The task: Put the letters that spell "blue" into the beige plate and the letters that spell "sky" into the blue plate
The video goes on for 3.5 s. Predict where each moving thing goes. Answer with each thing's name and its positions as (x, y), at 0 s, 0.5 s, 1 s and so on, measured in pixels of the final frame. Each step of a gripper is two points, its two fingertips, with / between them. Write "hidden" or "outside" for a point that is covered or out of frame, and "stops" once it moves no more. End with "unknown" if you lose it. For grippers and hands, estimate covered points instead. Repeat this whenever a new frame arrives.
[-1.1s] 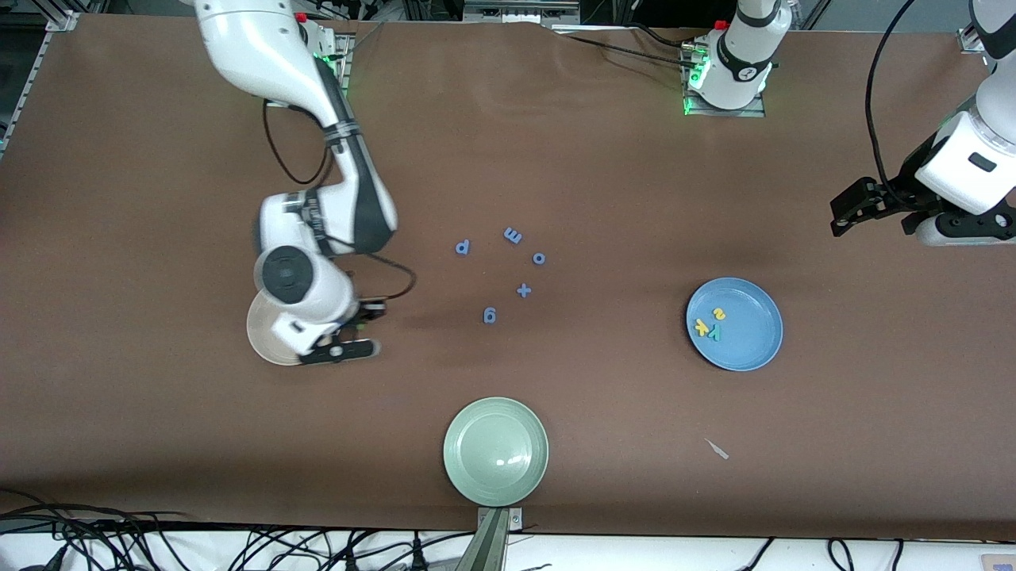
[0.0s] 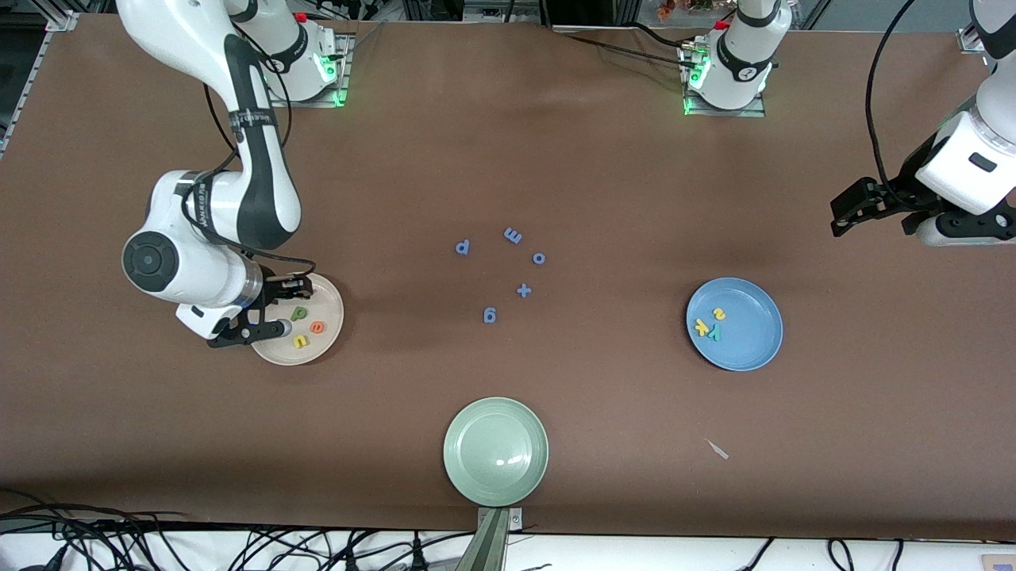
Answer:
robot's right gripper: (277, 299)/(306, 294) (254, 296)/(290, 290) (214, 268)/(263, 257) (128, 196)/(182, 185) (120, 184)/(175, 174) (114, 185)/(171, 176) (103, 177)/(161, 169) (72, 171)/(136, 162)

